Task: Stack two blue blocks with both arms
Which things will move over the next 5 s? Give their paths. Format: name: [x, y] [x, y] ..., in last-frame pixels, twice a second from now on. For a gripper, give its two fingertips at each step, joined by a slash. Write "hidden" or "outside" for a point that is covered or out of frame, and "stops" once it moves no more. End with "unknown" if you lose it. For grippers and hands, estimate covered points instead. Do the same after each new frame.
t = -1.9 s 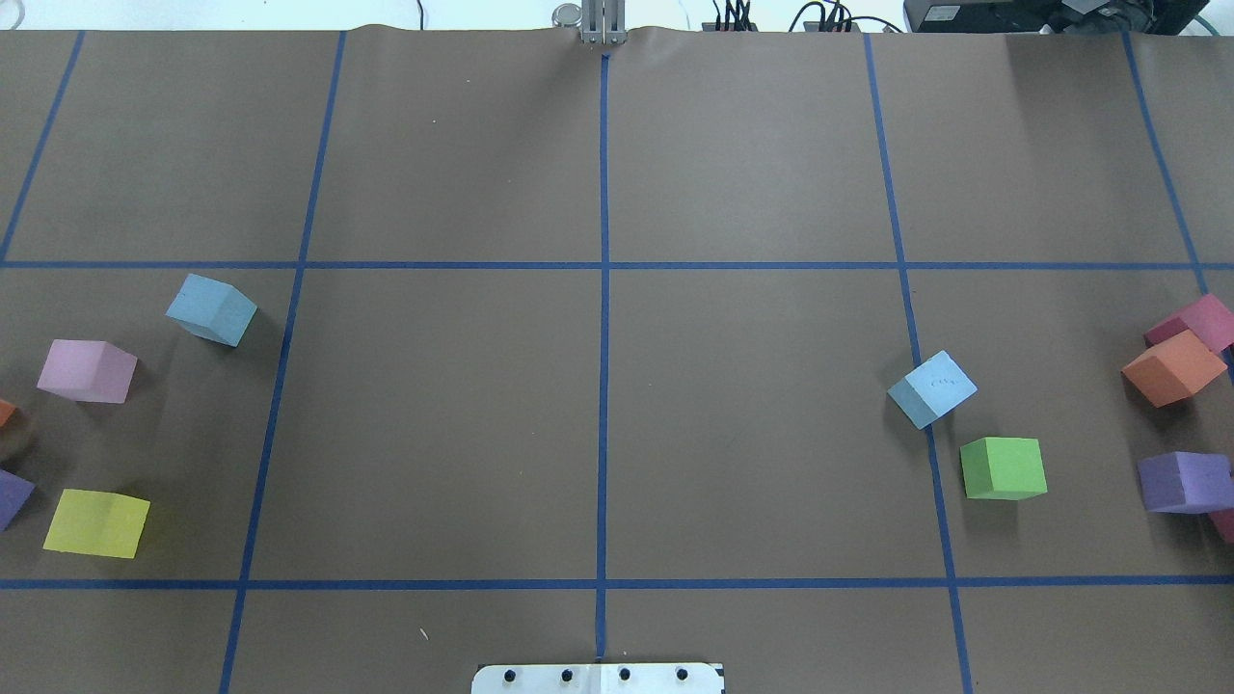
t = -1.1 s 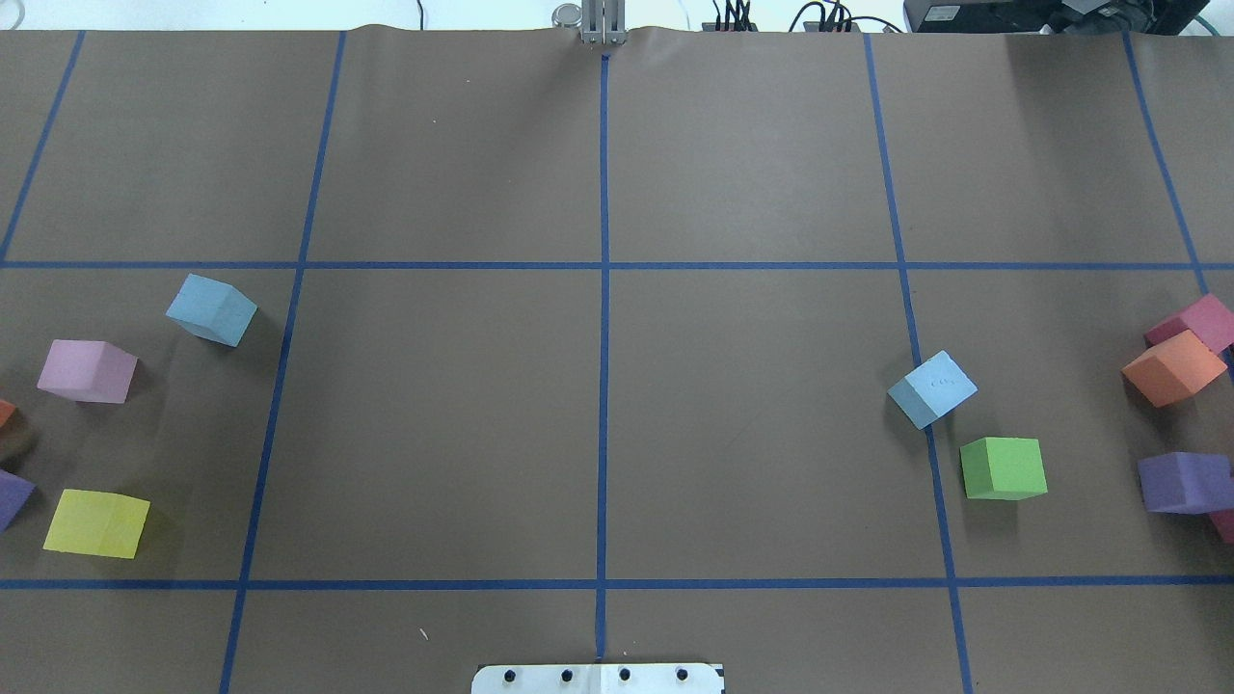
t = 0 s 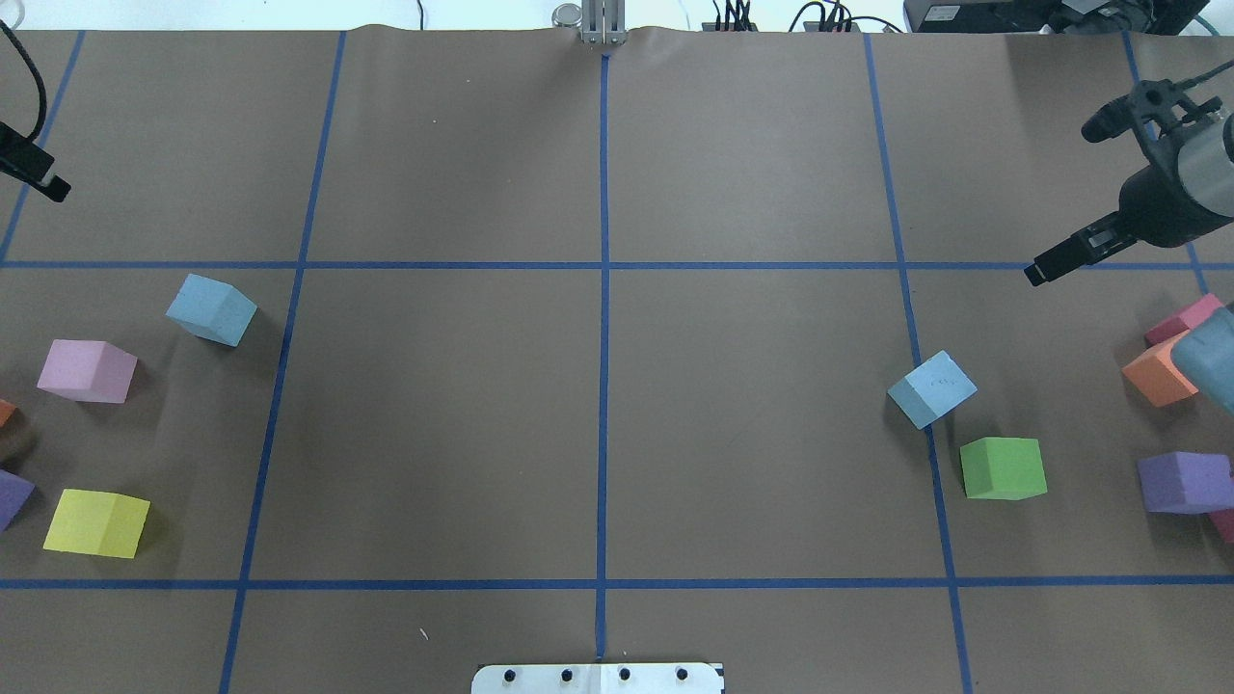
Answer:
robot's left gripper: [18, 189]/[84, 204] [94, 224]/[159, 244] [135, 248]/[198, 269] [153, 268]/[216, 287] [158, 276]/[221, 295] [169, 284]/[231, 301] [177, 291]/[238, 308] [180, 296]/[241, 313] [186, 300]/[242, 316] [203, 305]/[238, 314] [207, 301]/[242, 310]
robot's right gripper: [1020, 282]/[1080, 251] [944, 318]/[1000, 281] [907, 358]/[963, 321] [907, 375]/[963, 338] [926, 395]/[980, 356] [921, 405]/[975, 367] [916, 412]/[971, 375] [914, 416]/[968, 379] [905, 414]/[956, 379] [903, 410]/[945, 382] [906, 401]/[941, 378]

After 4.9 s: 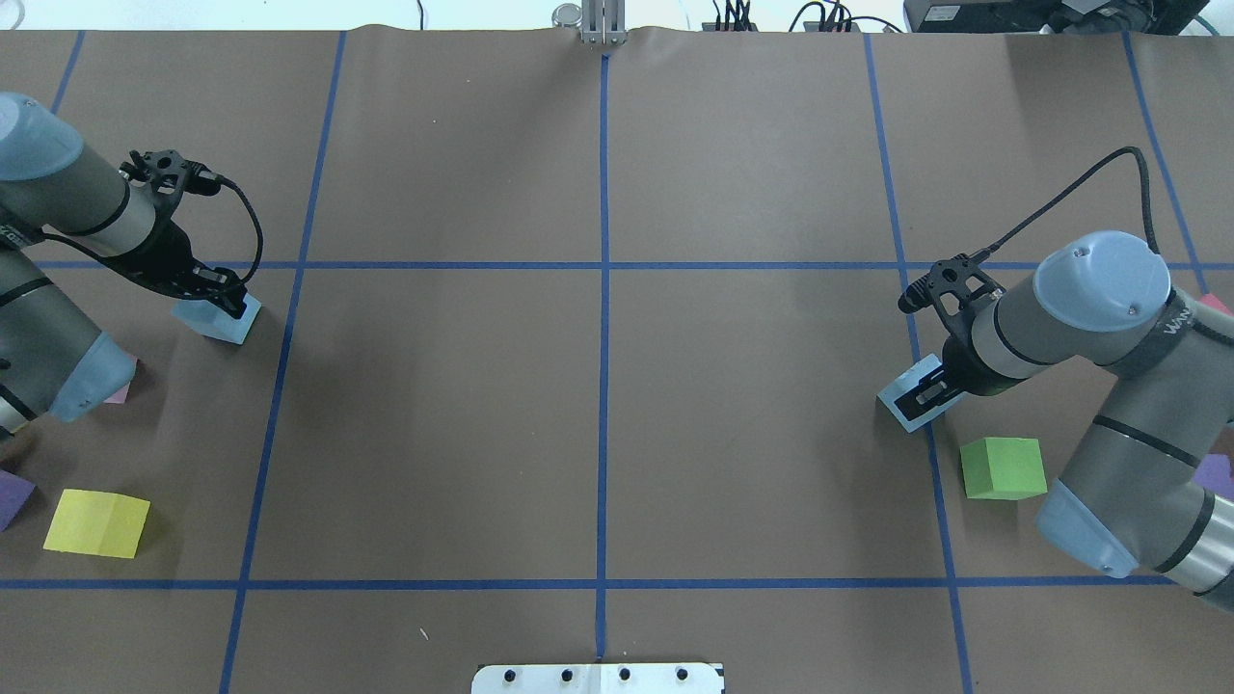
light blue block: [216, 308] [231, 291] [247, 269] [274, 238] [294, 222] [300, 218] [310, 213] [371, 215] [469, 231] [551, 270] [589, 300]
light blue block: [922, 391] [884, 342] [825, 314] [711, 321] [647, 321] [620, 327] [608, 331] stops
robot's left gripper: [206, 302]/[241, 311] [220, 291]/[256, 298] [231, 266]/[270, 267] [258, 240]/[299, 235] [280, 223]/[323, 215] [285, 220]/[328, 211] [294, 217]/[336, 207] [355, 216]/[398, 203] [462, 237]/[504, 224] [536, 272]/[578, 261] [568, 299]/[610, 291]
robot's right gripper: [905, 404]/[940, 381] [904, 359]/[942, 339] [808, 317]/[855, 307] [682, 324]/[730, 320] [610, 314]/[657, 314] [585, 327]/[630, 326] [576, 330]/[639, 329] [587, 282]/[660, 285] [710, 227]/[783, 229] [784, 207]/[857, 207] [795, 204]/[868, 204]

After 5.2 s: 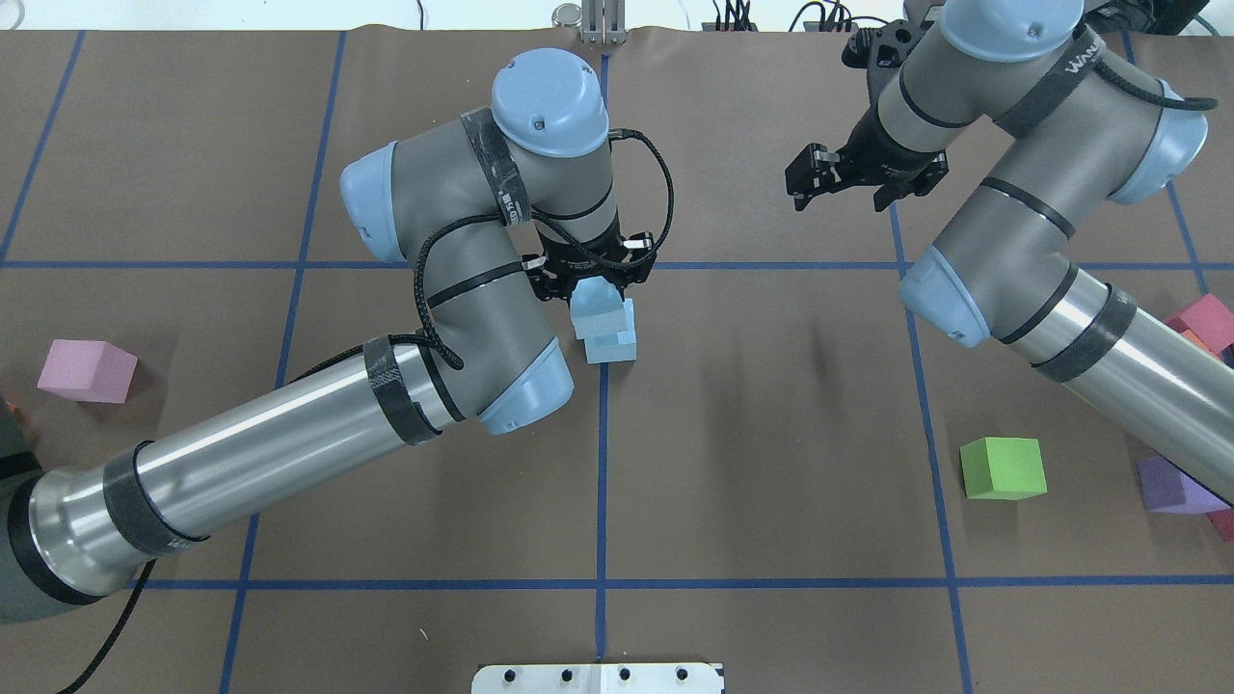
robot's left gripper: [573, 303]/[615, 295] [576, 306]/[617, 298] [579, 310]/[620, 303] [579, 313]/[625, 306] [566, 302]/[640, 290] [485, 243]/[563, 230] [251, 157]/[334, 163] outside/[62, 170] outside outside outside
robot's right gripper: [799, 205]/[872, 205] [807, 208]/[879, 208] [810, 206]/[883, 205] [813, 206]/[886, 205] [815, 204]/[888, 201] [848, 194]/[924, 192] [1031, 187]/[1111, 184] [1227, 221]/outside outside outside outside

